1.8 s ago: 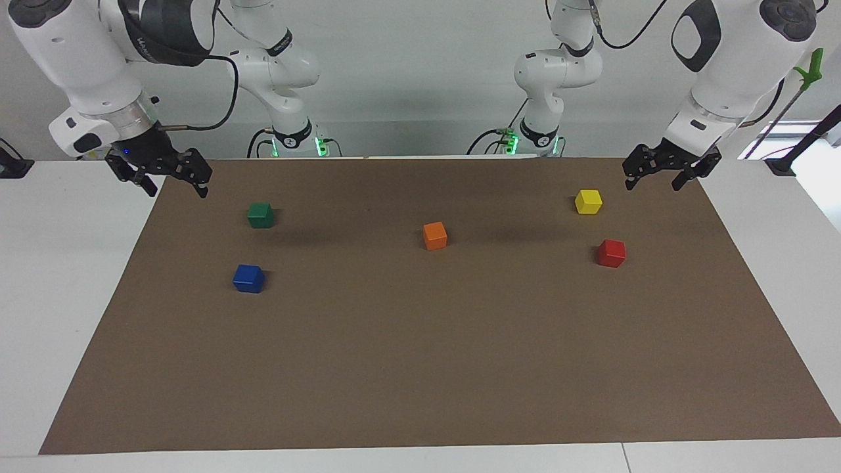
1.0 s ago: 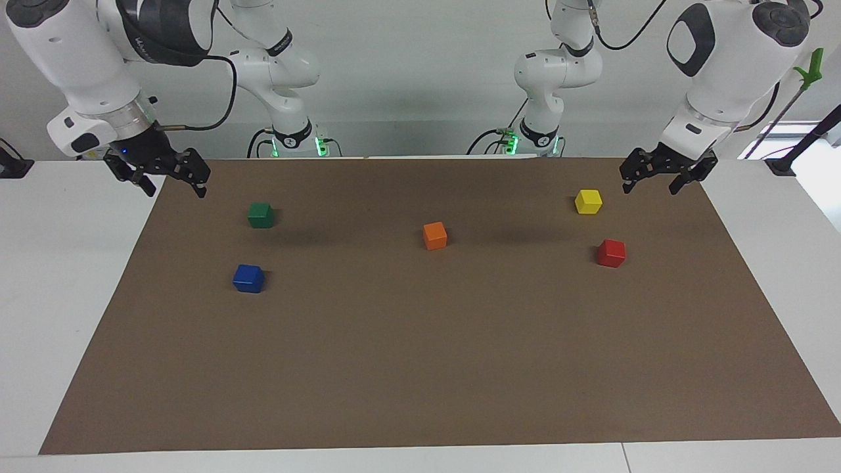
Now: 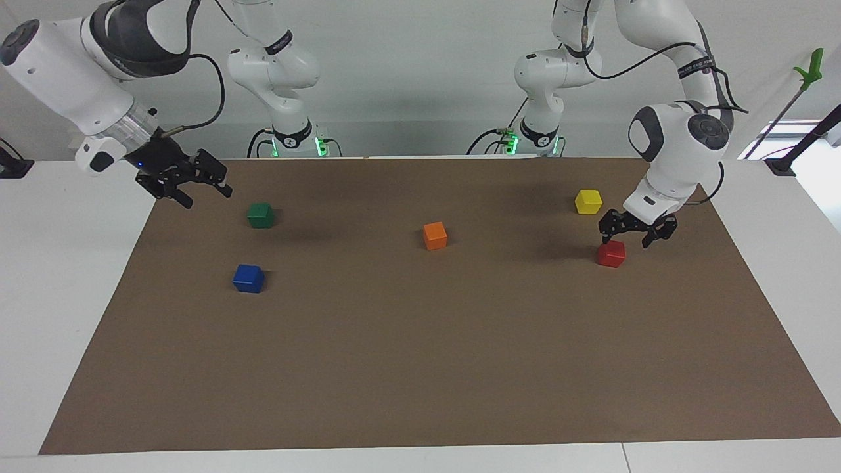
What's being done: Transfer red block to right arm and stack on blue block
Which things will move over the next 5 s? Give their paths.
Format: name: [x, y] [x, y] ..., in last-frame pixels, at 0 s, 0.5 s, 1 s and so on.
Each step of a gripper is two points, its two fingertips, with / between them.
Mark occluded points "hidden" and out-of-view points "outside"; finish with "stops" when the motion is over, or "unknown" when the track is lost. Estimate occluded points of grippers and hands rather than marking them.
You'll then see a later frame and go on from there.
red block: [611, 254] [611, 254] [611, 254] [613, 254] [618, 251] [609, 239] [576, 229] [549, 211] [524, 191] [499, 171] [481, 153]
robot's left gripper: [607, 242]/[644, 245] [609, 250]/[646, 255] [603, 250]/[638, 256] [604, 252]/[629, 257] [607, 255]/[626, 255] [602, 243]/[618, 236] [572, 236]/[576, 221] [547, 203]/[546, 186] [521, 191]/[519, 171] [501, 181]/[498, 160] [483, 161]/[481, 141]
robot's right gripper: [192, 204]/[229, 194] [228, 197]/[251, 175] [263, 199]/[274, 169] [295, 193]/[296, 162] [342, 181]/[333, 149] [379, 167]/[363, 135] [415, 159]/[394, 131] [425, 171]/[403, 145] [437, 189]/[416, 160] [461, 195]/[440, 163] [482, 189]/[461, 156]

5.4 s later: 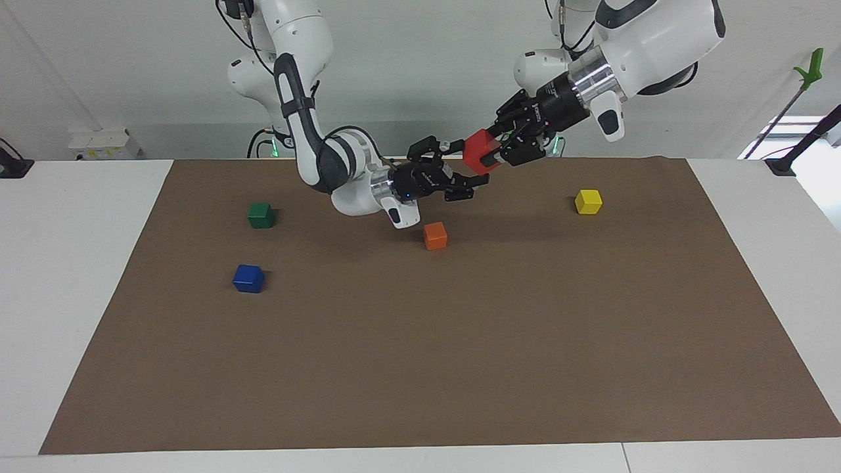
red block: [482, 151] [481, 154] [481, 154] [482, 152] [481, 149] [462, 165] [439, 185] [396, 205] [347, 221] [296, 241] [251, 255]
robot's left gripper: [484, 162]/[481, 141] [484, 164]/[481, 143] [483, 163]/[480, 143] [485, 161]/[481, 141] [483, 165]/[477, 130] [484, 166]/[478, 130] [526, 142]/[516, 108] [546, 130]/[533, 97] [558, 146]/[555, 120] [586, 158]/[605, 142] [596, 162]/[630, 151]
robot's right gripper: [488, 175]/[465, 144] [491, 170]/[466, 139] [492, 163]/[475, 141] [493, 159]/[477, 140] [493, 156]/[478, 137] [487, 163]/[472, 143] [448, 195]/[435, 176] [402, 217]/[395, 197] [350, 230]/[351, 211] [292, 250]/[303, 233] [249, 269]/[268, 255]

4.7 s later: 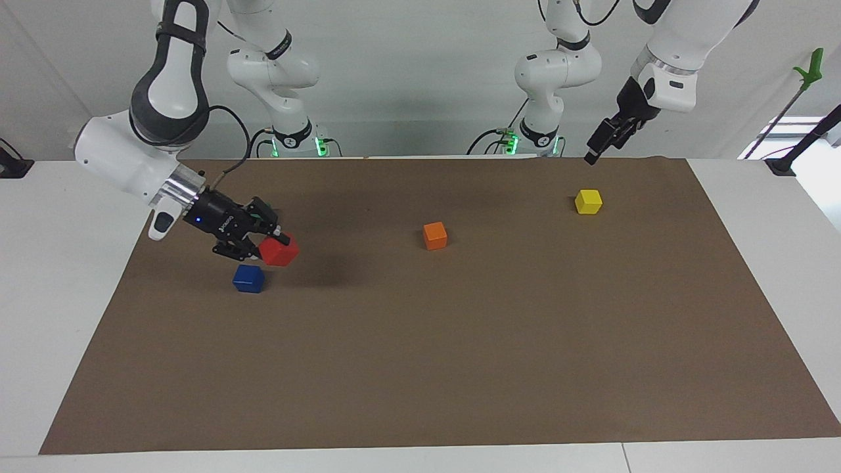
red block: [277, 250] [235, 259] [205, 265] [223, 273] [231, 276] [236, 273] stops
robot's left gripper: [590, 161]/[616, 146] [596, 163]/[631, 153] [604, 165]/[638, 156] [618, 183]/[654, 173] [616, 191]/[655, 181] [617, 191]/[655, 180] [611, 181]/[651, 172] [615, 180]/[654, 171] [614, 181]/[655, 176] stops
robot's right gripper: [273, 259]/[288, 244] [228, 271]/[249, 259] [193, 272]/[219, 266] [212, 279]/[238, 275] [221, 282]/[245, 281] [225, 279]/[248, 278] [228, 277]/[251, 276] stops

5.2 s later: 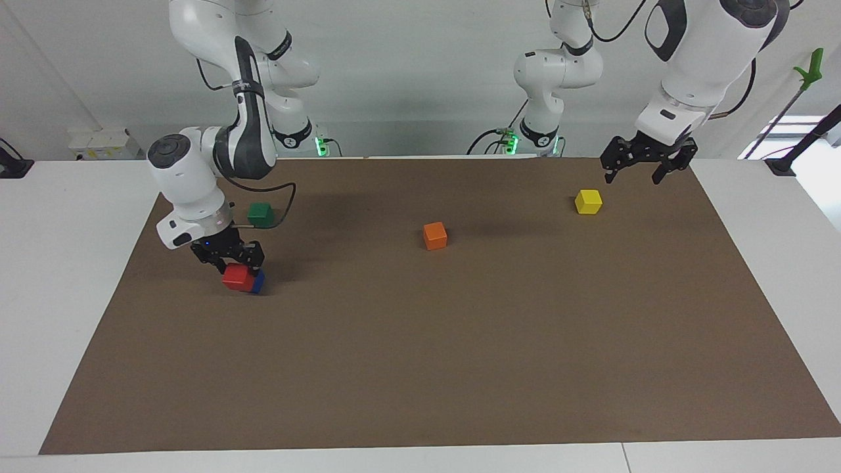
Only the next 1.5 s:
red block: [239, 277] [240, 319] stops
robot's right gripper: [225, 272]/[255, 274] [225, 272]/[255, 274] [222, 270]/[256, 273] [199, 242]/[240, 245]

